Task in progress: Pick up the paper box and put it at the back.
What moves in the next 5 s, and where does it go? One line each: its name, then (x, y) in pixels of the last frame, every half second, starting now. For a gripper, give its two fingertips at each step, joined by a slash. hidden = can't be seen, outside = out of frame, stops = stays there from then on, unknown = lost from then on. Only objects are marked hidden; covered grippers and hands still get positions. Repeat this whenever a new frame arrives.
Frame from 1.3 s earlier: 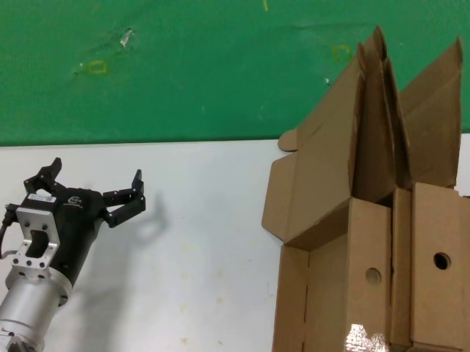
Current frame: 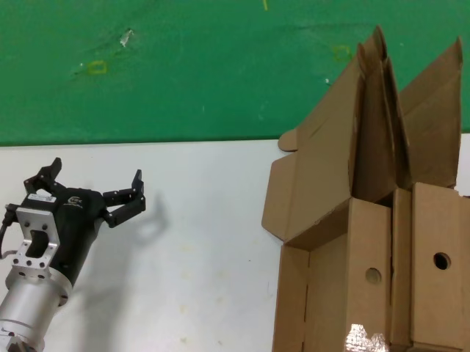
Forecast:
black two-finger gripper: (58, 159)/(139, 171) (87, 205)/(164, 233) (115, 250)/(190, 296) (146, 288)/(216, 346) (186, 296)/(239, 351) (249, 307)/(279, 351) (283, 306)/(304, 351) (301, 309)/(319, 351) (307, 321)/(319, 351) (311, 331)/(318, 351) (307, 351)/(308, 351)

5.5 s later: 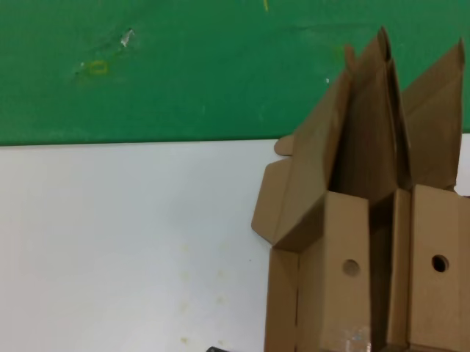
brown cardboard box: (314, 224) (251, 197) (175, 115) (99, 33) (108, 36) (54, 40) (17, 43) (22, 56) (31, 65) stops
black two-finger gripper: (291, 351)/(292, 351) outside outside (109, 101)/(110, 105) (82, 85)/(80, 92) outside outside outside (16, 100)/(37, 153) (63, 88)/(94, 156) (72, 89)/(115, 162)

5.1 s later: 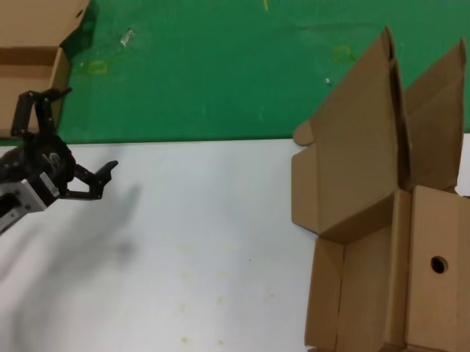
black two-finger gripper: (71, 89)/(117, 163) (70, 102)/(130, 165) (67, 117)/(137, 166) (61, 135)/(140, 167) (56, 153)/(138, 169) (54, 160)/(136, 170) stops

